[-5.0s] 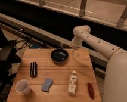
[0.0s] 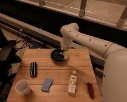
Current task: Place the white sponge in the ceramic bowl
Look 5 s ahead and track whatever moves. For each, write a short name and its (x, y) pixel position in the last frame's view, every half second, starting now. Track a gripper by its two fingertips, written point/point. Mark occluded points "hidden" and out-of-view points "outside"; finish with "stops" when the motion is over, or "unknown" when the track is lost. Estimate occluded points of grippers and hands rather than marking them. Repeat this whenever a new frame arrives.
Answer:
robot's right gripper: (66, 60)/(61, 50) (61, 71)/(55, 60) (59, 78)/(52, 66) (56, 78)/(48, 67) (55, 80)/(47, 68) (54, 81)/(46, 70) (53, 83)/(45, 71) (52, 84)/(44, 73) (51, 85)/(43, 74) (51, 85)/(42, 75) (51, 86)/(41, 76)

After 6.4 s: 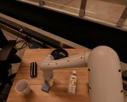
blue-grey sponge: (47, 85) (48, 80) (49, 74) (50, 69) (51, 63) (52, 58) (52, 52) (53, 47) (57, 46) stops
robot's right gripper: (50, 86)/(45, 81) (48, 82)/(46, 80) (47, 76)/(46, 75) (45, 66)/(44, 65) (47, 59)/(45, 58) (48, 55)/(47, 54) (50, 50)/(49, 49) (54, 46)/(53, 45) (59, 46)/(57, 44) (57, 45)/(56, 44) (59, 46)/(56, 43)

